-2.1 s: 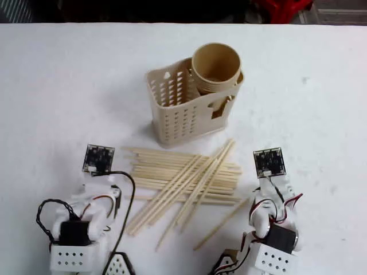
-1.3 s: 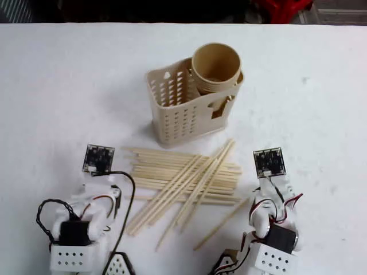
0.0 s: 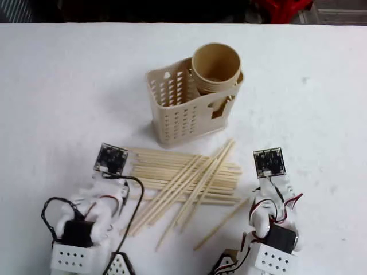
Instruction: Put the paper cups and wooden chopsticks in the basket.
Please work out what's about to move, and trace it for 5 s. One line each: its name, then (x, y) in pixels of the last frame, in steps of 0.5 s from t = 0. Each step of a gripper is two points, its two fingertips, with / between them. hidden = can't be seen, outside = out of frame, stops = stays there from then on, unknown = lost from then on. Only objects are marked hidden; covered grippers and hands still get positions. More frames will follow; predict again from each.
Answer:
wooden chopstick: (163, 192) (163, 192) (163, 192) (163, 192) (163, 190) hidden (163, 108) (182, 66) (193, 47) (185, 64) (177, 87)
wooden chopstick: (167, 195) (167, 195) (167, 195) (167, 195) (165, 192) hidden (165, 109) (183, 67) (195, 48) (188, 65) (181, 90)
left gripper: (112, 189)/(119, 191) (108, 171)/(119, 178) (167, 172)/(179, 183) (169, 179)/(180, 187) (174, 178)/(178, 182) (174, 161)/(178, 165) (176, 115)/(181, 119) (198, 40)/(205, 45) (205, 9)/(213, 13) (181, 12)/(197, 15) (156, 27)/(177, 32)

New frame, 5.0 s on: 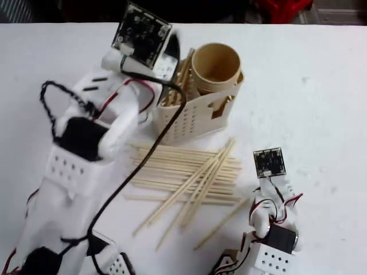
wooden chopstick: (173, 197) (173, 197) (173, 197) (173, 197) (173, 197) (173, 197) (173, 195) (175, 179) hidden hidden hidden
wooden chopstick: (187, 186) (187, 186) (187, 186) (187, 186) (187, 186) (187, 186) (186, 185) (185, 174) hidden hidden hidden
wooden chopstick: (207, 182) (207, 182) (207, 182) (207, 182) (207, 182) (207, 182) (207, 182) (212, 183) (216, 187) stops
wooden chopstick: (208, 187) (208, 187) (208, 187) (208, 187) (208, 187) (208, 187) (208, 187) (214, 187) (218, 190) stops
left gripper: (156, 27)/(177, 32) (163, 131)/(181, 141) (179, 171)/(194, 183) (179, 173)/(194, 185) (178, 175)/(193, 187) (181, 173)/(195, 185) (183, 172)/(194, 183) (186, 170)/(190, 174) (185, 161)/(189, 165) (187, 144)/(192, 148) (193, 89)/(199, 93)

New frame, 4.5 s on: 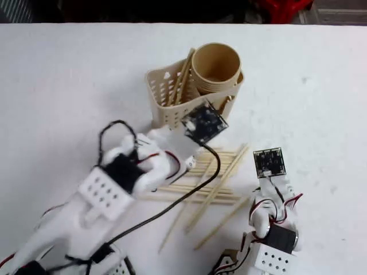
wooden chopstick: hidden hidden (192, 49) (188, 52) (181, 74) (178, 88) stops
wooden chopstick: hidden hidden (194, 46) (190, 47) (184, 72) (181, 88) stops
wooden chopstick: (187, 205) (187, 205) (187, 205) (187, 205) (187, 205) (187, 205) (187, 205) (187, 205) (187, 205) (187, 202) (183, 187)
left gripper: (187, 144)/(192, 148) (193, 89)/(199, 93) (199, 35)/(206, 38) (191, 34)/(198, 37) (176, 61)/(188, 64) (158, 71)/(175, 75) (169, 119)/(185, 127) (191, 171)/(205, 183) (191, 174)/(205, 186) (191, 173)/(204, 184) (194, 167)/(201, 173)

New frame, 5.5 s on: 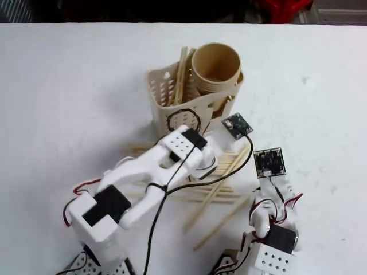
wooden chopstick: (181, 176) hidden (196, 48) (189, 65) (182, 82) (179, 89) stops
wooden chopstick: (216, 187) (216, 187) (216, 187) (216, 187) (216, 187) (216, 187) (215, 187) (216, 186) (217, 185) (221, 184) (228, 181)
wooden chopstick: (218, 190) (218, 190) (218, 190) (218, 190) (218, 190) (217, 190) (217, 190) (218, 188) (220, 187) (222, 186) (229, 184)
left gripper: (197, 162)/(201, 166) (203, 127)/(207, 131) (208, 20)/(214, 26) (154, 52)/(165, 55) (101, 85)/(116, 85) (80, 99)/(96, 98) (82, 103)/(95, 101) stops
right gripper: (258, 195)/(265, 195) (258, 195)/(265, 195) (258, 195)/(265, 195) (258, 195)/(265, 195) (258, 195)/(265, 195) (250, 194)/(258, 193) (237, 192)/(247, 190) (227, 180)/(240, 179) (218, 169)/(234, 168) (221, 169)/(236, 170) (229, 167)/(243, 169)

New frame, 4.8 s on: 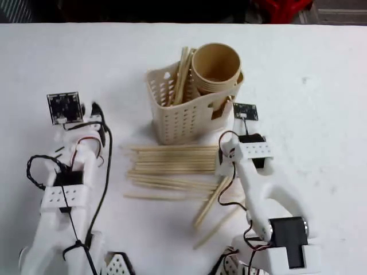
wooden chopstick: (222, 183) (229, 181) (230, 180) (231, 181) (227, 179) (227, 179) (227, 178) (226, 178) stops
wooden chopstick: (224, 186) (230, 184) (232, 183) (232, 192) (229, 193) (229, 191) (230, 192) (231, 192) (236, 179) (233, 111) (205, 36)
right gripper: (222, 170)/(237, 171) (230, 168)/(244, 170) (231, 170)/(244, 172) (232, 170)/(242, 172) (232, 169)/(240, 171) (232, 170)/(241, 172) (232, 172)/(240, 174) (232, 172)/(238, 173) (236, 165)/(240, 166) (230, 108)/(236, 108) (199, 28)/(208, 28)

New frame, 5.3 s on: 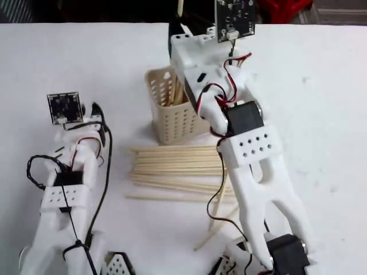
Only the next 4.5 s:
wooden chopstick: (224, 180) (224, 180) (224, 180) (224, 180) (222, 179) (215, 158) (204, 112) (193, 65) (183, 49) (177, 79)
wooden chopstick: (179, 38) (175, 89) stops
right gripper: (174, 17)/(183, 16) (181, 40)/(208, 36) (201, 113)/(223, 111) (213, 163)/(231, 162) (215, 172)/(226, 172) (213, 154)/(218, 154) (200, 104)/(208, 104) (188, 55)/(197, 54) (188, 39)/(199, 38) (206, 73)/(219, 71)

